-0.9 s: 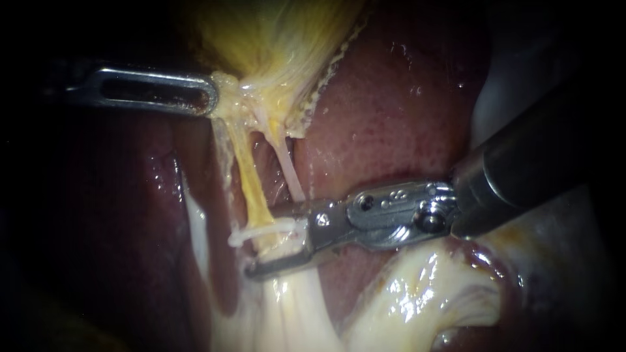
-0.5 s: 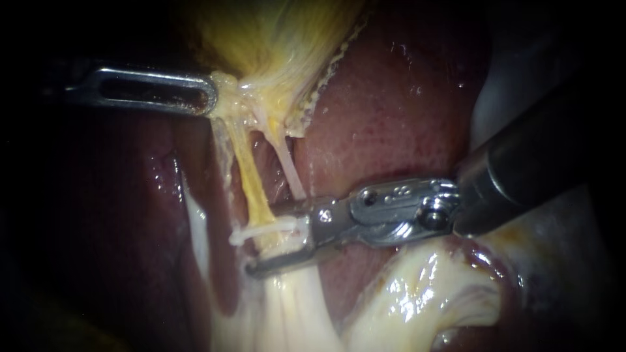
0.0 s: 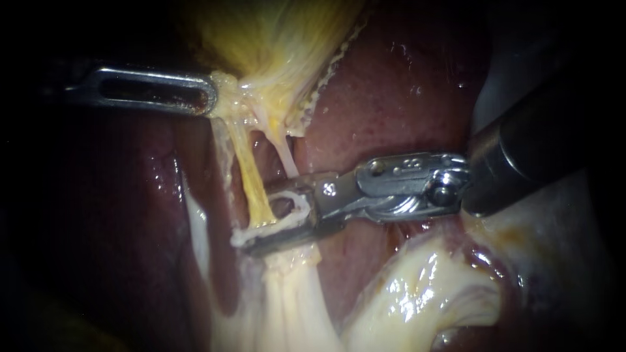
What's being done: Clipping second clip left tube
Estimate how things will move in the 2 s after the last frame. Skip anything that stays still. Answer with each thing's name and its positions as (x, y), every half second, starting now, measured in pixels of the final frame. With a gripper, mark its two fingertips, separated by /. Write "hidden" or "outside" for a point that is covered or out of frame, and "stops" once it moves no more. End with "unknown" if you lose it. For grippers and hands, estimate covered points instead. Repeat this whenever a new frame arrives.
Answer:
white surgical clip: (276, 219) (267, 221) (258, 226) (250, 231) (245, 234)
right gripper: (241, 251)/(240, 204) (235, 254)/(236, 210) (222, 253)/(222, 220) (209, 253)/(208, 230) (202, 252)/(200, 236)

